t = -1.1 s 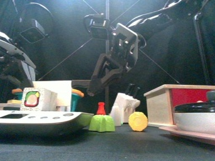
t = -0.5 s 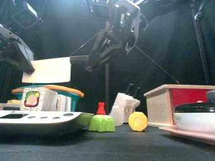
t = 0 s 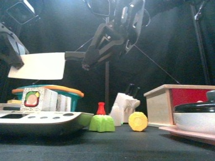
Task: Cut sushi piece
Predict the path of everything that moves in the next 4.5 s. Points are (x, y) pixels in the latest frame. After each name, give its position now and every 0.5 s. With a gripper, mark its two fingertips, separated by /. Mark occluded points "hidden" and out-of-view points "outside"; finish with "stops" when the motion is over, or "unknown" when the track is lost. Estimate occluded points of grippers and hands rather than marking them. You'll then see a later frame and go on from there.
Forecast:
toy cleaver with black handle: (42, 65) (43, 68) (43, 74) (43, 75) (43, 76) (42, 80) (41, 89) (39, 91) (37, 85) (36, 78)
left gripper: (19, 69)/(22, 68) (21, 72)/(23, 71) (21, 77)/(23, 76) (21, 79)/(23, 78) (21, 79)/(23, 78) (20, 84)/(22, 83) (18, 94)/(20, 93) (16, 96)/(18, 95) (14, 88)/(16, 87) (13, 78)/(15, 77)
right gripper: (84, 68)/(87, 70) (85, 71)/(88, 73) (85, 77)/(88, 78) (85, 79)/(88, 80) (85, 80)/(87, 82) (83, 84)/(86, 85) (83, 91)/(85, 92) (83, 93)/(86, 94) (82, 89)/(85, 90) (81, 85)/(84, 86)

